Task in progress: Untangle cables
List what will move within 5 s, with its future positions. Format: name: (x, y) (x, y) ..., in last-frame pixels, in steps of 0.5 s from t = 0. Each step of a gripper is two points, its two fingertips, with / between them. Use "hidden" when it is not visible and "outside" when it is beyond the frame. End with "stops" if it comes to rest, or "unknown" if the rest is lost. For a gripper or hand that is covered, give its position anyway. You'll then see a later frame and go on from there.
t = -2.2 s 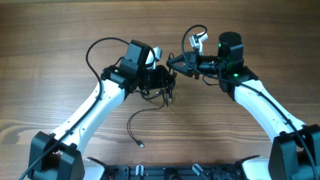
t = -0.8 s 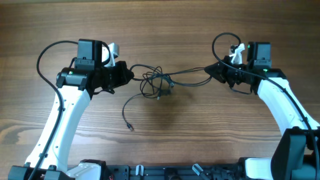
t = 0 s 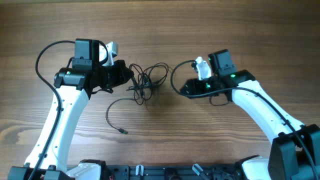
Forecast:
thick black cable: (147, 82) (152, 86) (156, 86) (158, 86) (157, 85) (152, 84) (147, 87) (147, 91) (152, 92) stops
thin black cable: (139, 90) (144, 94) (148, 95) (150, 95) (152, 94) (152, 90) (149, 91) (151, 91) (155, 92) (156, 93) (157, 94)
robot's left gripper: (133, 74)/(133, 74) (152, 74)/(152, 74) (156, 72)/(156, 72) (158, 72)/(158, 72) (151, 73)/(151, 73) (109, 69)/(109, 69) (98, 70)/(98, 70) (93, 86)/(108, 74) (120, 72)/(130, 67) (145, 70)/(161, 67) (156, 60)/(161, 60)
robot's right gripper: (180, 90)/(191, 89) (159, 80)/(169, 89) (160, 80)/(169, 89) (163, 80)/(171, 87) (175, 84)/(175, 85) (211, 88)/(211, 88) (194, 74)/(194, 74) (167, 53)/(167, 53) (165, 60)/(165, 60) (165, 63)/(165, 63) (166, 66)/(166, 66)

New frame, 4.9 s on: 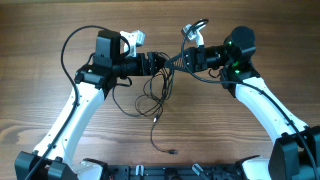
thick black cable: (154, 93) (155, 92) (155, 95) (155, 94) (156, 93) (156, 94) (154, 91) (149, 90) (146, 89) stops
thin black cable: (157, 94) (158, 93) (159, 98) (159, 98) (159, 97) (159, 98) (155, 102) (148, 105) (144, 105) (144, 102) (145, 100)
robot's left gripper: (152, 62)/(165, 61) (156, 59)/(156, 59) (150, 60)/(159, 59) (153, 61)/(158, 60) (157, 64)/(160, 67) (162, 62)/(166, 67) (165, 66)/(165, 66) (141, 65)/(141, 65) (135, 64)/(135, 64) (124, 59)/(124, 59) (132, 63)/(132, 63)
robot's right gripper: (166, 65)/(166, 65) (166, 67)/(166, 67) (167, 68)/(167, 68) (168, 63)/(168, 63) (168, 60)/(168, 60) (165, 64)/(165, 64) (165, 63)/(165, 63) (173, 69)/(174, 74) (170, 90)/(177, 90) (156, 93)/(165, 89) (157, 81)/(160, 79)

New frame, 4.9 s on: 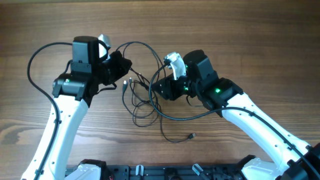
thick black cable: (145, 86) (151, 89) (159, 83) (156, 76) (145, 60) (138, 71) (138, 74) (140, 73) (141, 74) (142, 80) (142, 85)
thin black cable: (144, 100) (149, 98) (157, 92) (151, 87) (134, 74) (127, 78) (124, 80) (125, 81) (125, 82) (127, 82) (129, 82)
robot's left gripper: (130, 63)/(130, 63) (125, 71)/(125, 71) (122, 70)/(122, 69) (113, 68)/(113, 68) (96, 41)/(98, 40) (106, 60)/(106, 60) (132, 32)/(132, 32) (153, 39)/(153, 39) (154, 40)/(154, 40) (155, 45)/(155, 45) (115, 76)/(125, 72)
robot's right gripper: (153, 86)/(161, 81) (183, 84)/(183, 84) (191, 55)/(192, 55) (199, 62)/(200, 62) (211, 50)/(218, 50) (198, 53)/(212, 52) (179, 61)/(198, 55) (157, 73)/(170, 58) (153, 62)/(163, 45) (156, 61)/(166, 51) (164, 77)/(177, 75)

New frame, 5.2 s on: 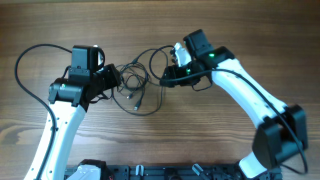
thick black cable: (142, 85) (142, 85) (142, 85) (141, 85) (139, 86) (139, 86) (138, 87) (145, 76) (167, 57) (194, 40) (218, 53)
thin black cable: (129, 82) (129, 82) (129, 82) (129, 81) (129, 81) (129, 81) (129, 81) (131, 80) (138, 79) (150, 78) (157, 76)
robot's left gripper: (107, 78)/(118, 74) (104, 79)/(116, 74) (98, 80)/(110, 75) (94, 81)/(107, 76) stops
robot's right gripper: (161, 84)/(174, 83) (154, 95)/(166, 97) (155, 96)/(165, 97) (148, 101)/(157, 100) (151, 99)/(155, 100) (153, 98)/(158, 99) (150, 100)/(150, 100) (157, 83)/(157, 83) (203, 17)/(204, 17) outside (285, 46)/(285, 47)

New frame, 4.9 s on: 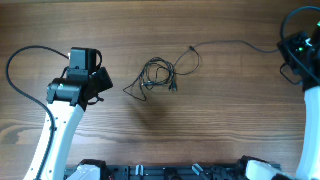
thick black cable: (217, 53) (224, 56) (222, 60) (226, 67) (226, 67) (228, 69) (224, 64) (237, 65) (249, 65) (254, 66) (259, 67)
robot's right gripper: (287, 45)/(287, 45) (262, 42)/(276, 55) (205, 51)/(220, 55) (176, 55)/(187, 58) (175, 55)/(184, 59) (171, 60)/(171, 60) (153, 48)/(153, 48) (179, 50)/(179, 50) (279, 58)/(280, 58) (302, 65)/(309, 72) (272, 52)/(284, 61)

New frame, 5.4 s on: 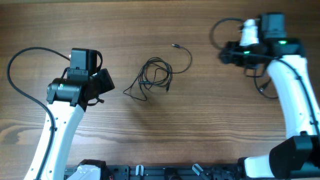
thin black cable: (156, 75) (156, 75) (156, 75) (151, 76) (154, 72) (158, 66) (155, 64) (153, 70) (157, 75) (160, 77) (162, 78)
robot's left gripper: (95, 85)/(108, 80) (95, 82)/(110, 77) (96, 83)/(110, 77) (100, 84)/(118, 77) (111, 83)/(129, 75) (116, 83)/(134, 75) (121, 83)/(140, 74) (132, 70)/(149, 63) (133, 75)/(148, 68) (129, 85)/(147, 77) (129, 77)/(149, 71)
robot's right gripper: (216, 57)/(233, 60) (167, 74)/(183, 73) (149, 81)/(156, 82) (145, 80)/(145, 80) (159, 40)/(159, 40) (158, 25)/(158, 25) (152, 1)/(152, 1) outside (155, 20)/(155, 20) (194, 56)/(205, 61) (195, 62)/(211, 65)

